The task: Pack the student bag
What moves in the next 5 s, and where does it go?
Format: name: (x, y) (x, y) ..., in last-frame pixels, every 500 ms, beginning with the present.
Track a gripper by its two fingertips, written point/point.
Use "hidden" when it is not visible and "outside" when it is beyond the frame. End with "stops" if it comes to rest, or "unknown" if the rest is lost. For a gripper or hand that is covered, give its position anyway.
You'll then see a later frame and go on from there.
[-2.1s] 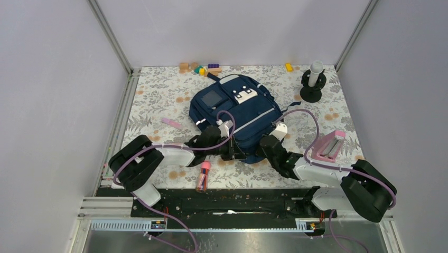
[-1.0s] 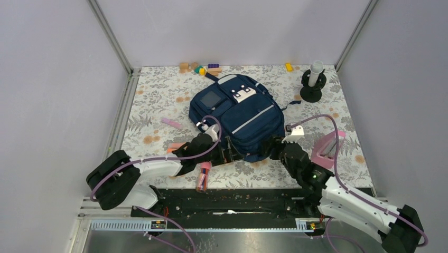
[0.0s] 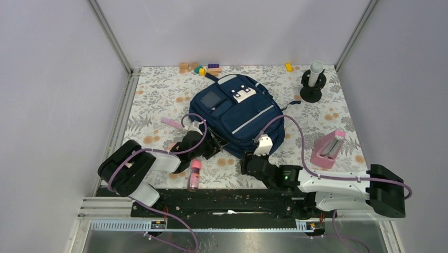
pink-capped pencil tube: (194, 175) (196, 176) (197, 176) (199, 176) (200, 176) (203, 176) (207, 176) (201, 176) (201, 176) (204, 176) (206, 176)
robot's left gripper: (220, 149)/(228, 142) (224, 145)/(226, 144) (224, 145)/(225, 145) (224, 144)/(225, 144) (216, 136)/(217, 135) (212, 130)/(213, 130) (200, 122)/(214, 118) (231, 128)/(243, 142) (242, 145)/(247, 163) (247, 148)/(250, 159) (250, 154)/(250, 154)
robot's right gripper: (240, 161)/(252, 159) (240, 158)/(251, 157) (244, 153)/(250, 154) (248, 152)/(248, 152) (256, 147)/(256, 147) (259, 145)/(259, 145) (259, 147)/(259, 147) (257, 152)/(257, 152) stops

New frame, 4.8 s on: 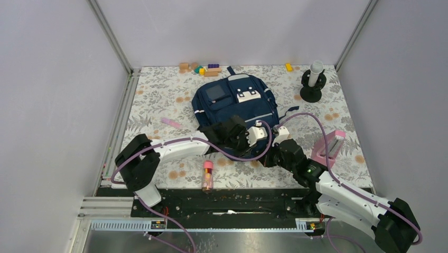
pink-capped pencil tube: (208, 176) (200, 176) (197, 176) (205, 176) stops
robot's left gripper: (250, 152)/(250, 154) (250, 153)/(250, 153) (246, 149)/(246, 149) (236, 146)/(236, 147) (222, 142)/(223, 143) (228, 128)/(239, 141) (248, 136)/(258, 147) (254, 140)/(260, 147) (257, 143)/(258, 144) (256, 142)/(257, 143) (248, 144)/(248, 144)
robot's right gripper: (255, 155)/(255, 155) (257, 154)/(257, 154) (262, 148)/(262, 148) (263, 145)/(263, 145) (264, 143)/(264, 143) (264, 145)/(264, 145) (264, 146)/(264, 146) (264, 146)/(264, 146) (266, 147)/(266, 147) stops

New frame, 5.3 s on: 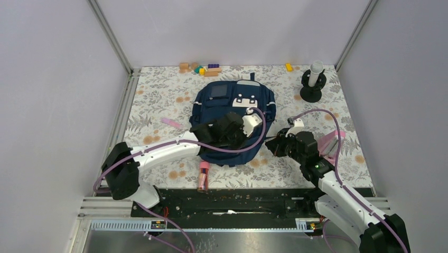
navy blue backpack: (232, 122) (231, 121) (231, 121) (230, 120) (228, 119) stops
robot's left gripper: (244, 143)/(244, 143) (232, 143)/(233, 144) (228, 143)/(229, 143) (228, 143)/(228, 143) (226, 141)/(226, 142) (218, 144)/(218, 144) (212, 142)/(212, 142) (212, 142)/(212, 142) (212, 143)/(213, 143) (214, 143)/(214, 144) (224, 144)/(224, 144)
robot's right gripper: (267, 143)/(267, 143) (266, 140)/(266, 140) (268, 134)/(268, 134) (269, 130)/(269, 130) (267, 125)/(269, 125) (267, 121)/(279, 118) (254, 123)/(261, 115) (250, 126)/(256, 118) (251, 129)/(255, 122) (253, 128)/(253, 127) (253, 134)/(253, 134)

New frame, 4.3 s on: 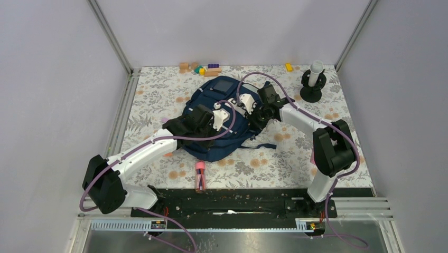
navy blue backpack: (223, 117) (225, 119) (227, 120) (229, 121) (230, 123) (231, 123) stops
robot's left gripper: (213, 143)/(213, 143) (219, 144)/(219, 144) (232, 143)/(232, 144) (227, 125)/(241, 134) (192, 117)/(207, 116) (196, 124)/(203, 123) (204, 124)/(205, 124) (207, 124)/(207, 124) (207, 118)/(207, 117) (208, 113)/(209, 113) (209, 112)/(209, 112)
robot's right gripper: (252, 127)/(252, 127) (253, 129)/(254, 129) (254, 138)/(255, 137) (255, 140)/(256, 140) (261, 144)/(261, 144) (261, 145)/(261, 144) (261, 145)/(262, 145) (261, 148)/(261, 148) (254, 152)/(254, 151) (240, 152)/(241, 152) (225, 147)/(225, 147)

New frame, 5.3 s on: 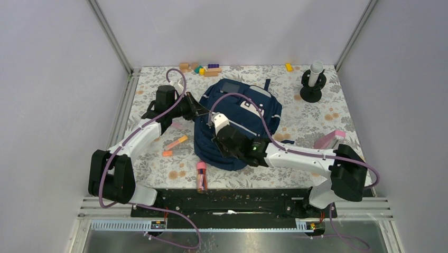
robot's left gripper: (209, 112)/(209, 111) (209, 111)/(210, 111) (208, 109)/(209, 109) (207, 112)/(207, 111) (206, 112)/(207, 112) (206, 112)/(207, 112) (206, 111)/(206, 111) (204, 112)/(207, 111) (186, 119)/(201, 117) (189, 157)/(204, 155) (197, 180)/(211, 178)
robot's right gripper: (219, 144)/(219, 144) (206, 136)/(206, 135) (199, 132)/(203, 127) (227, 130)/(237, 120) (234, 144)/(242, 132) (228, 149)/(235, 135) (233, 137)/(241, 126) (239, 127)/(239, 127) (241, 121)/(241, 121) (243, 120)/(243, 120) (245, 119)/(245, 119)

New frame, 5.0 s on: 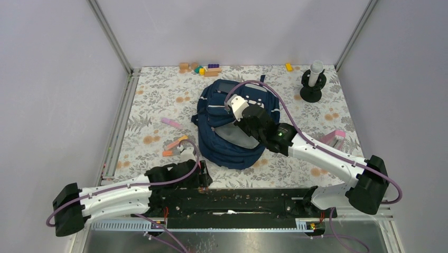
navy blue backpack: (236, 124) (236, 124) (236, 124) (239, 125) (240, 125) (242, 124) stops
pink-capped pencil tube: (202, 177) (203, 177) (218, 162) (229, 144) (236, 134) (243, 133) (249, 135) (253, 136) hidden hidden hidden
robot's left gripper: (197, 181)/(211, 180) (199, 183)/(208, 183) (209, 170)/(218, 173) (228, 153)/(236, 154) (233, 134)/(242, 133) (234, 128)/(243, 127) (230, 126)/(246, 125) (226, 128)/(241, 133) (202, 130)/(219, 131) (207, 124)/(219, 119) (214, 119)/(222, 115)
robot's right gripper: (245, 119)/(245, 119) (245, 119)/(245, 119) (245, 119)/(245, 118) (246, 119)/(246, 119) (246, 119)/(247, 119) (247, 120)/(247, 120) (247, 120)/(247, 120) (247, 121)/(247, 121) (250, 127)/(250, 127) (249, 133)/(249, 133) (248, 135)/(248, 134)

